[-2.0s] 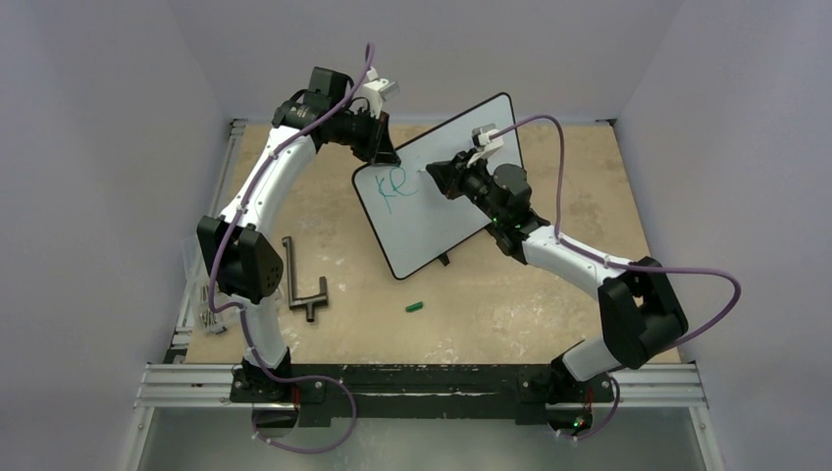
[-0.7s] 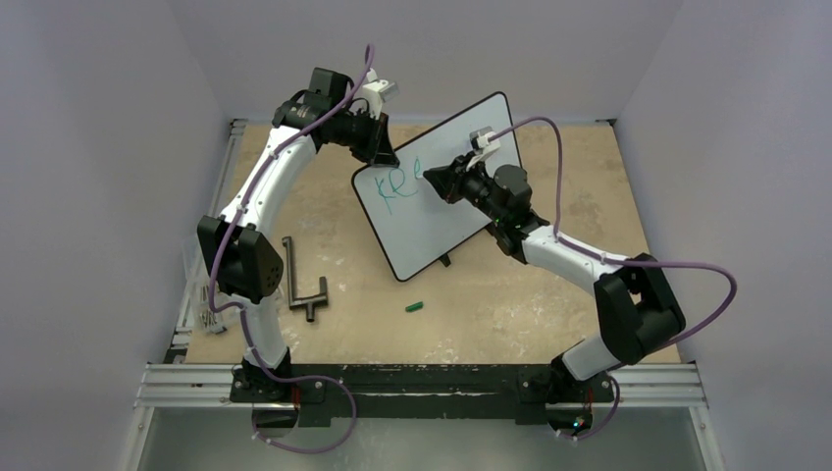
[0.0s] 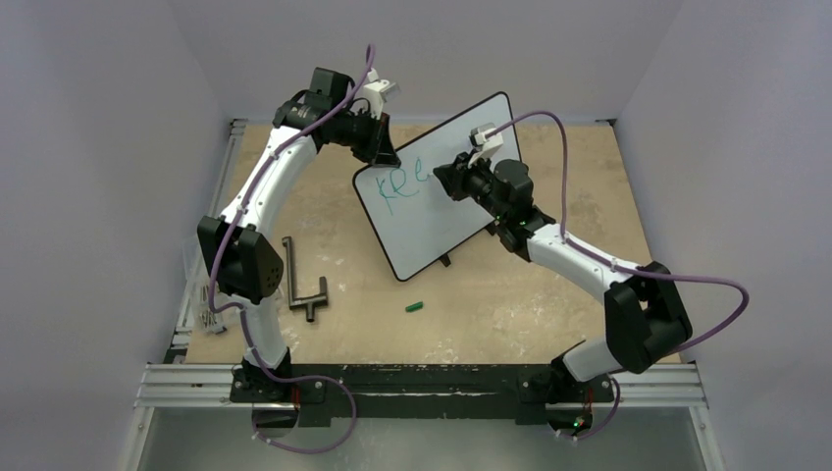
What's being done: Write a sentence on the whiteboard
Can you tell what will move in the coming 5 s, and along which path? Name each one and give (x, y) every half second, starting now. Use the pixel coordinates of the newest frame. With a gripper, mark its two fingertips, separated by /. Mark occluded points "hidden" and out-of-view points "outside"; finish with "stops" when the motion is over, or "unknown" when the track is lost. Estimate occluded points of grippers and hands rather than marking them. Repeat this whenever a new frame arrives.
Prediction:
green marker pen: (437, 172) (438, 152) (439, 155) (441, 164) (442, 173) (448, 176) (441, 156) (440, 148) (444, 147) (448, 150) (444, 156)
robot's right gripper: (437, 168)/(440, 167) (438, 147)/(441, 145) (436, 146)/(439, 145) (436, 148)/(439, 147) (442, 171)/(445, 170) (448, 174)/(451, 172) (440, 152)/(443, 151) (439, 145)/(442, 144) (445, 141)/(449, 141) (448, 149)/(452, 148) (441, 155)/(444, 154)

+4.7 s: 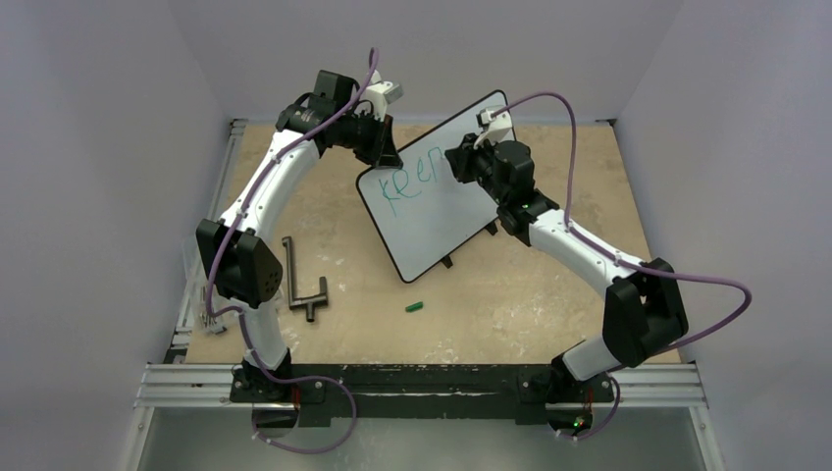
green marker pen: (449, 154) (439, 159) (448, 160) (455, 173) (447, 187) (424, 209) (417, 216) (415, 219) (414, 222) (415, 230) (411, 218)
robot's right gripper: (447, 152)/(451, 151) (438, 157)/(441, 156) (447, 157)/(450, 156) (455, 171)/(459, 170) (454, 184)/(457, 182) (421, 209)/(424, 207) (411, 216)/(413, 214) (406, 206)/(408, 204) (408, 211)/(410, 209) (415, 229)/(417, 227) (410, 213)/(412, 211)

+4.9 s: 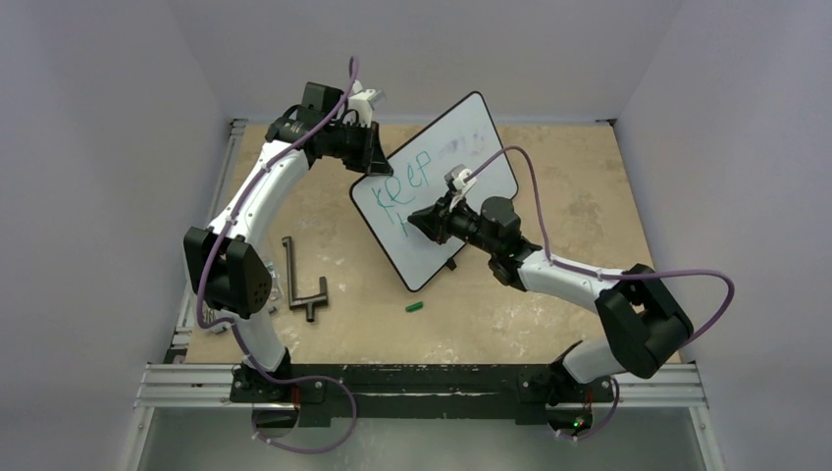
green marker pen: (411, 219) (415, 214) (419, 215) (419, 225) (412, 233) (416, 220) (421, 216) (424, 217) (425, 208) stops
robot's right gripper: (410, 216)/(412, 214) (414, 207)/(416, 205) (419, 213)/(421, 211) (417, 224)/(420, 222) (410, 231)/(412, 229) (414, 219)/(417, 216) (421, 214)/(423, 212) (422, 214)/(425, 213) (424, 205)/(427, 203) stops

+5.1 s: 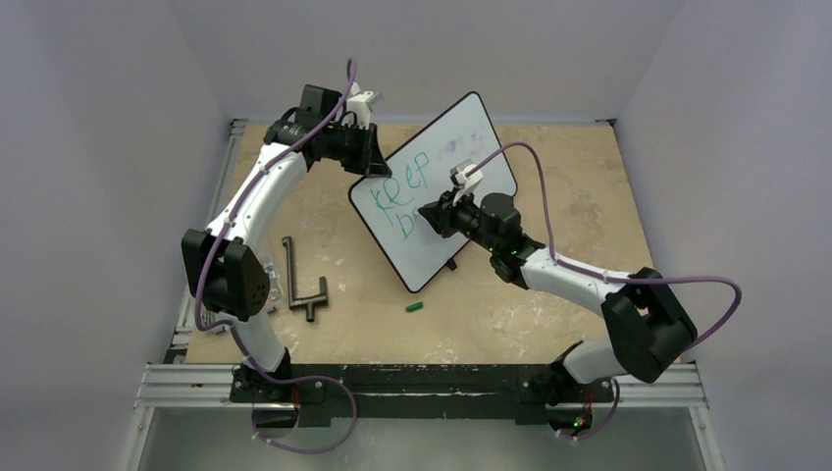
green marker pen: (421, 211) (424, 215) (429, 215) (430, 196) (428, 187) (427, 191) (432, 201) (435, 207) (435, 206) (435, 197) (437, 190)
robot's right gripper: (420, 208)/(423, 207) (422, 212)/(425, 210) (428, 212)/(431, 210) (430, 198)/(433, 196) (425, 181)/(428, 180) (424, 187)/(427, 185) (431, 201)/(434, 200) (434, 205)/(437, 204) (435, 202)/(438, 200) (434, 195)/(437, 194) (436, 186)/(440, 185)

